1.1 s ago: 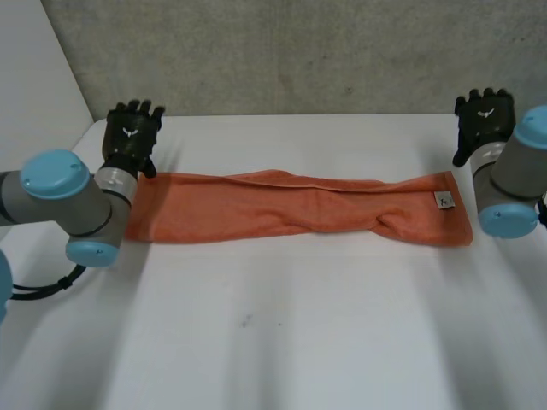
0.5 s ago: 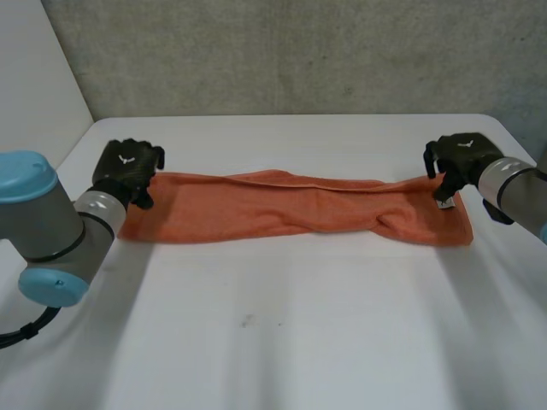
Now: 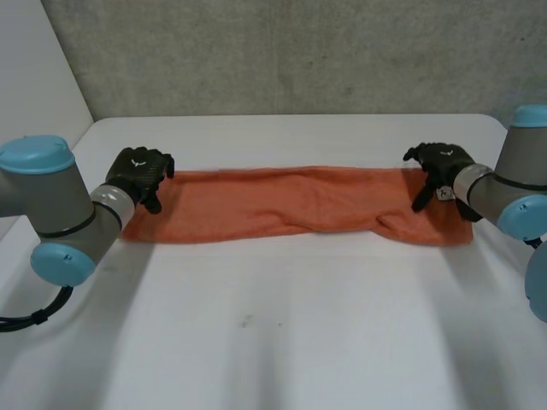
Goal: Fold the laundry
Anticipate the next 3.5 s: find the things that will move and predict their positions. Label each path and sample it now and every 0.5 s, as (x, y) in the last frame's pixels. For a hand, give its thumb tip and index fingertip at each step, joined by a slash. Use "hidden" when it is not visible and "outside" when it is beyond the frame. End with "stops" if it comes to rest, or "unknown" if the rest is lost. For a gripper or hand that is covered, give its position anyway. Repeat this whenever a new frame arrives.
orange towel: (297, 204) (297, 207) (323, 210) (364, 213) (350, 214) (327, 221) (327, 221) (299, 216)
left robot hand: (156, 211)/(170, 175) (154, 229)/(170, 190) (149, 235)/(165, 198) (143, 236)/(159, 194) (149, 233)/(169, 176) (185, 230)/(207, 160) (243, 242)/(262, 172) (210, 232)/(224, 157)
right robot hand: (415, 208)/(406, 159) (434, 224)/(423, 177) (455, 249)/(444, 208) outside (339, 183)/(307, 138) (318, 236)/(285, 189) (394, 238)/(384, 212) (286, 250)/(277, 236)

